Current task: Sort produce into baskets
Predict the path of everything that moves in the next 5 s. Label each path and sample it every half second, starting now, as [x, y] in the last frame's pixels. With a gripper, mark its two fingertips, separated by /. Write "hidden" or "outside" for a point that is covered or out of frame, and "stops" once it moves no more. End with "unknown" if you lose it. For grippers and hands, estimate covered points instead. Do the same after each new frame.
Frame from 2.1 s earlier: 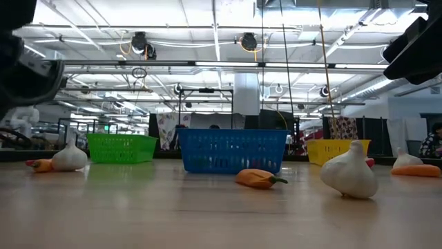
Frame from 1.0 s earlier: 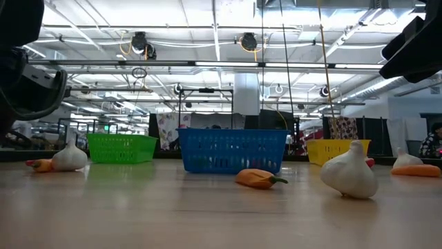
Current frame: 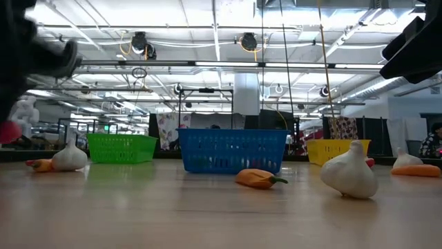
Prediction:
red pepper: [8, 132] [160, 86] [226, 79] [224, 104] hidden hidden hidden hidden hidden hidden hidden
robot's left gripper: outside [208, 66]/[208, 66] [230, 98]/[230, 98] [227, 110]/[231, 108] [225, 109]/[231, 105] [234, 126]/[240, 122] [224, 142]/[238, 137] [223, 160]/[238, 157] [225, 160]/[233, 159] [225, 126]/[231, 123] [237, 113]/[243, 110]
robot's right gripper: [383, 74]/[383, 74] [376, 75]/[376, 75] [390, 79]/[390, 79] [390, 80]/[390, 80] [388, 79]/[388, 79] [389, 81]/[389, 81] [389, 83]/[389, 83] [386, 85]/[386, 85] [386, 85]/[386, 85] [385, 84]/[385, 84] [366, 85]/[366, 85]

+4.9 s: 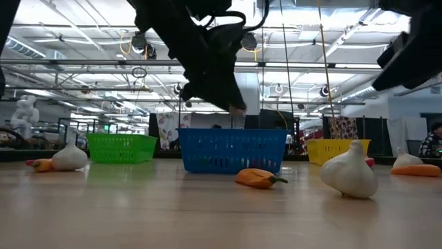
white garlic bulb: [236, 107] [235, 118] hidden hidden hidden hidden hidden hidden hidden hidden hidden
red pepper: [366, 163] [366, 163] [366, 163] [366, 163] [366, 163] [366, 163] hidden [300, 117] [268, 107] [242, 100] hidden
robot's left gripper: [237, 112]/[243, 108] [234, 127]/[240, 125] [230, 120]/[243, 117] [226, 82]/[239, 76] [226, 83]/[239, 77] [225, 84]/[238, 78] [226, 84]/[238, 78] [193, 70]/[198, 65] [155, 62]/[155, 58] [181, 57]/[185, 46] [186, 60]/[193, 51]
robot's right gripper: [373, 87]/[373, 87] [349, 93]/[349, 93] [358, 118]/[361, 118] [360, 142]/[373, 139] [356, 157]/[371, 152] [357, 169]/[372, 164] [361, 169]/[367, 167] [316, 140]/[321, 140] [239, 80]/[244, 85] [231, 94]/[239, 102] [230, 70]/[240, 95]

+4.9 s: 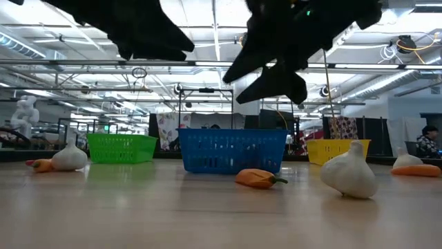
white garlic bulb: [349, 174] [349, 174] [349, 174] [349, 174] [363, 175] [356, 132] [349, 128] [342, 124] [335, 120] hidden hidden
robot's left gripper: [187, 57]/[194, 47] [184, 63]/[190, 56] [184, 63]/[190, 55] [184, 63]/[190, 56] [184, 63]/[190, 56] [184, 63]/[190, 55] [189, 64]/[198, 47] [184, 69]/[194, 60] [146, 72]/[156, 69] [150, 81]/[159, 77] [156, 77]/[163, 72]
robot's right gripper: [226, 81]/[237, 100] outside/[295, 31] [343, 62]/[342, 89] [330, 140]/[336, 150] [335, 171]/[338, 172] [330, 130]/[333, 133] [331, 58]/[333, 60] [328, 88]/[331, 87] [326, 124]/[329, 123] [323, 126]/[332, 123] [318, 122]/[333, 122]

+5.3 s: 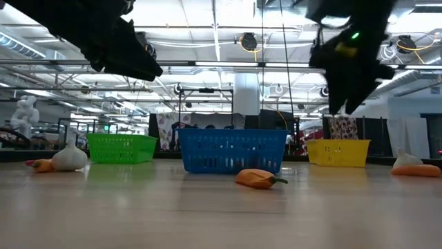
white garlic bulb: [407, 163] [407, 163] [416, 163] [425, 164] [429, 164] [429, 164] [430, 164] [402, 144] [356, 111] hidden hidden
orange carrot: [416, 171] [416, 171] [422, 173] [429, 174] stops
robot's left gripper: [156, 78]/[163, 73] [158, 76]/[165, 69] [158, 77]/[165, 69] [158, 77]/[165, 69] [158, 77]/[165, 70] [158, 77]/[165, 70] [158, 77]/[165, 70] [158, 77]/[165, 69] [162, 79]/[169, 70] [157, 87]/[157, 72] [116, 123]/[119, 113]
robot's right gripper: [333, 115]/[348, 114] [368, 135]/[387, 134] [382, 160]/[399, 155] [388, 161]/[402, 157] [389, 151]/[401, 148] [421, 154]/[435, 151] [429, 154]/[439, 152] [417, 119]/[417, 119] [356, 101]/[356, 101] [339, 110]/[339, 110] [335, 111]/[338, 109]

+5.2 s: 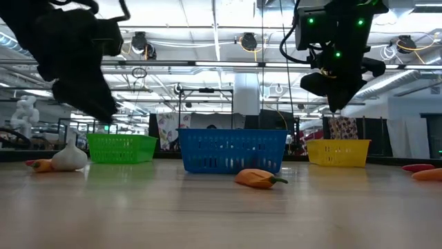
white garlic bulb: [70, 158] [70, 158] [70, 158] [70, 158] [70, 158] [70, 158] [69, 158] [84, 148] [149, 62] [173, 39] [185, 31]
robot's left gripper: [112, 123]/[116, 113] [90, 108]/[95, 99] [77, 124]/[83, 119] [73, 135]/[78, 132] [66, 149]/[69, 149] [78, 148]/[81, 147] [76, 149]/[77, 149] [87, 141]/[87, 141] [155, 46]/[154, 45] [171, 22]/[171, 22] [181, 19]/[181, 19]
robot's right gripper: [334, 111]/[339, 109] [328, 112]/[335, 110] [304, 99]/[312, 101] [299, 94]/[307, 96] [299, 94]/[307, 96] [299, 94]/[307, 96] [299, 94]/[307, 96] [293, 85]/[300, 89] [242, 26]/[246, 37] [199, 27]/[214, 52] [190, 23]/[210, 55]

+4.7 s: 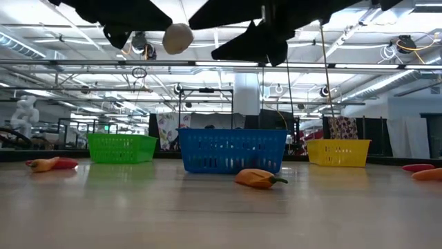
white garlic bulb: [178, 38] [191, 26] [206, 29] [213, 36] [215, 41] [261, 64] [320, 98] [330, 109] hidden hidden hidden
robot's left gripper: [172, 25]/[172, 25] [184, 13]/[184, 13] [204, 19]/[204, 19] [205, 20]/[205, 20] [203, 26]/[203, 22] [189, 65]/[191, 57] [172, 95]/[175, 91] stops
robot's right gripper: [193, 27]/[213, 56] [189, 22]/[210, 54] [188, 20]/[208, 51] [191, 27]/[207, 50] [195, 35]/[201, 44] [250, 66]/[254, 71] [323, 110]/[329, 107] [328, 119]/[334, 116] [325, 121]/[338, 116] [305, 117]/[320, 121] [394, 55]/[411, 87]

